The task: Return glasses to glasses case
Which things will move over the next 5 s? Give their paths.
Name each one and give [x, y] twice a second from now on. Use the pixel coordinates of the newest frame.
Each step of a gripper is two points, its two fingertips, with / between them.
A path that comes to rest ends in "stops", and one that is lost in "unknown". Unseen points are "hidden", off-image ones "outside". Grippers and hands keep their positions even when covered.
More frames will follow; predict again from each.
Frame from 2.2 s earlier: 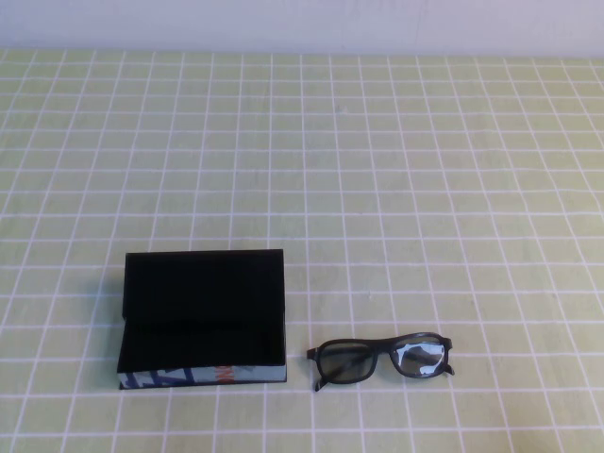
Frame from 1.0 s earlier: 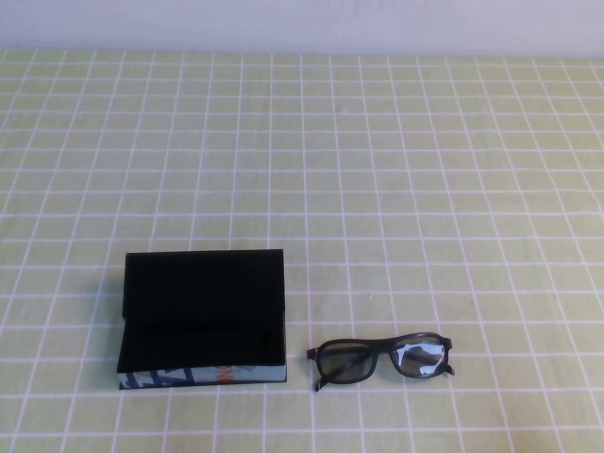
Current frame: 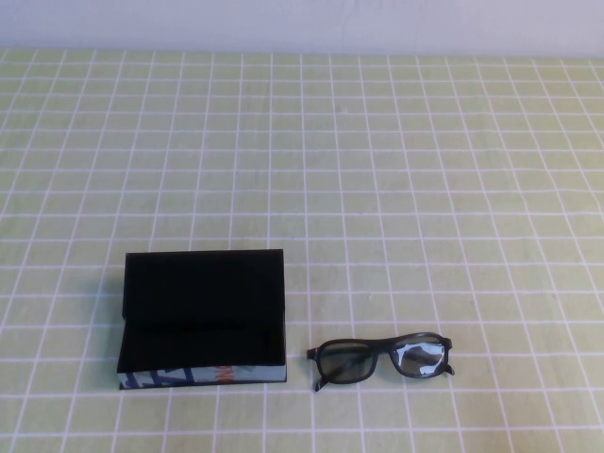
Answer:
black-framed glasses: [380, 359] [380, 359] [380, 359] [380, 359] [380, 359] [380, 359] [380, 359] [381, 355] [382, 349] [383, 348] [358, 342]
robot's right gripper: outside outside [560, 400]/[560, 400] [487, 383]/[487, 383] [410, 371]/[410, 370] [392, 353]/[386, 318] [394, 360]/[386, 326] [380, 359]/[373, 327] [385, 359]/[380, 329] [388, 356]/[385, 339] [386, 349]/[386, 346]

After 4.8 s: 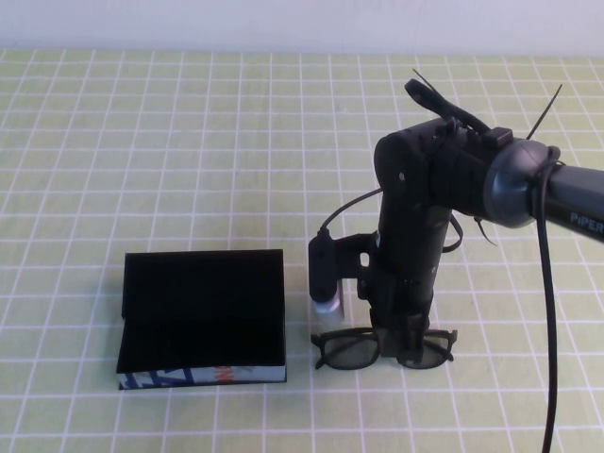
black-framed glasses: [384, 347] [318, 334] [232, 327] [173, 328] [172, 337] [172, 344] [173, 347] [174, 349] [176, 349] [179, 350] [181, 350]
black glasses case: [203, 319] [176, 322] stops
robot's right gripper: [388, 352]/[388, 348] [316, 339]/[316, 335] [224, 333]/[224, 329] [171, 330]/[172, 327] [176, 345]/[177, 342] [173, 347]/[174, 344] [174, 357]/[175, 354] [175, 363]/[180, 343] [173, 350]/[179, 327] [173, 325]/[181, 303] [265, 324]/[265, 324]

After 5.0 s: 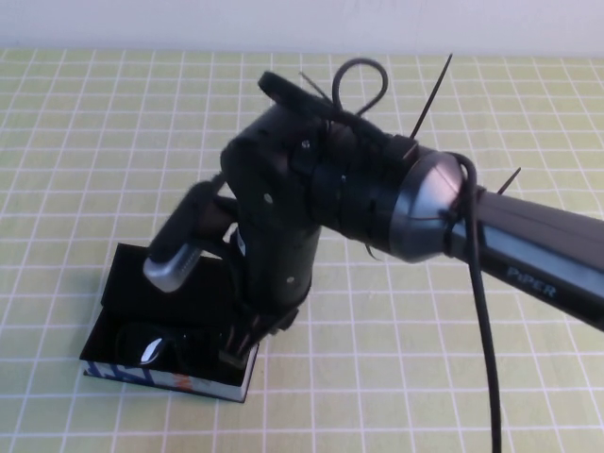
robot's left gripper: outside outside outside outside outside outside outside [4, 348]/[4, 348] [43, 287]/[43, 287] [51, 327]/[51, 327] [69, 324]/[69, 324]
robot's right gripper: [265, 324]/[265, 324] [268, 361]/[268, 361] [251, 351]/[251, 351] [245, 354]/[245, 354] [254, 339]/[254, 339] [262, 310]/[262, 310] [274, 300]/[274, 300] [296, 284]/[296, 284] [310, 261]/[310, 261] [336, 256]/[336, 256] [329, 254]/[329, 254]

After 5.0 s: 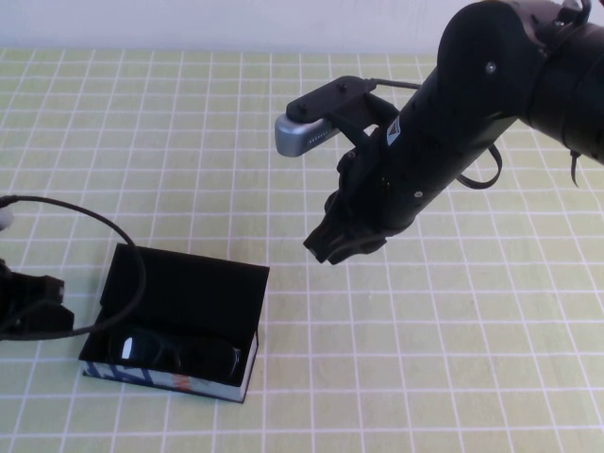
black-framed glasses: [175, 352] [183, 353] [191, 355] [196, 356] stops
black glasses case: [176, 322] [184, 322] [192, 323] [196, 323] [196, 323] [196, 323] [196, 323] [197, 323] [199, 322] [201, 321] [199, 327]
robot's left gripper: [69, 324]/[69, 324] [73, 341]/[73, 341] [105, 352]/[105, 352] [78, 298]/[78, 298] [161, 389]/[161, 389] [181, 409]/[181, 409] [183, 399]/[183, 399] [181, 393]/[181, 393] stops
robot's right gripper: [329, 254]/[329, 254] [328, 254]/[328, 254] [321, 252]/[321, 252] [321, 255]/[321, 255] [307, 245]/[307, 245] [270, 230]/[270, 230] [239, 236]/[239, 236] [234, 264]/[234, 264] [239, 223]/[239, 223] [251, 257]/[251, 257] [236, 258]/[236, 258]

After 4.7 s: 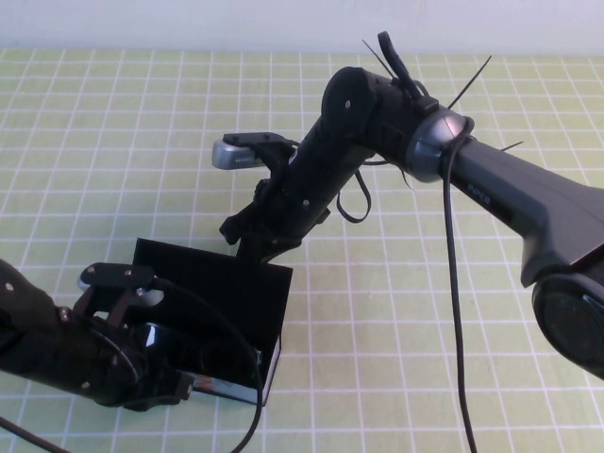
black glasses case: [202, 321] [198, 332] [193, 342] stops
robot's left gripper: [180, 392]/[180, 392] [180, 390]/[180, 390] [141, 380]/[141, 380] [5, 324]/[5, 324] outside outside outside outside outside outside outside
robot's right gripper: [243, 268]/[243, 268] [223, 263]/[223, 263] [195, 302]/[195, 302] [213, 360]/[213, 360] [210, 333]/[210, 333] [235, 231]/[235, 231] [466, 283]/[466, 283] outside outside outside outside

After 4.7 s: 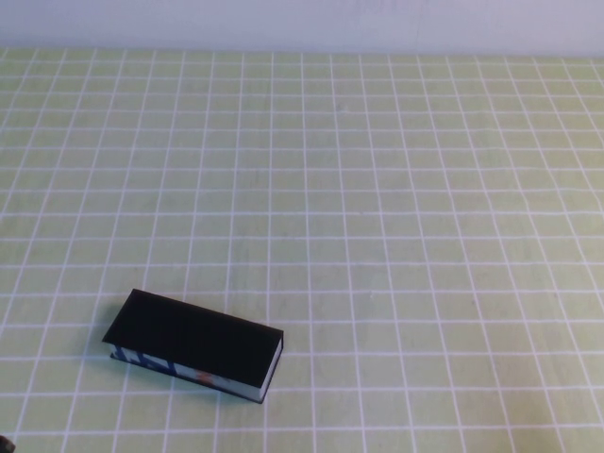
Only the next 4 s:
robot's left gripper: outside outside outside outside outside outside [7, 430]/[7, 430] stops

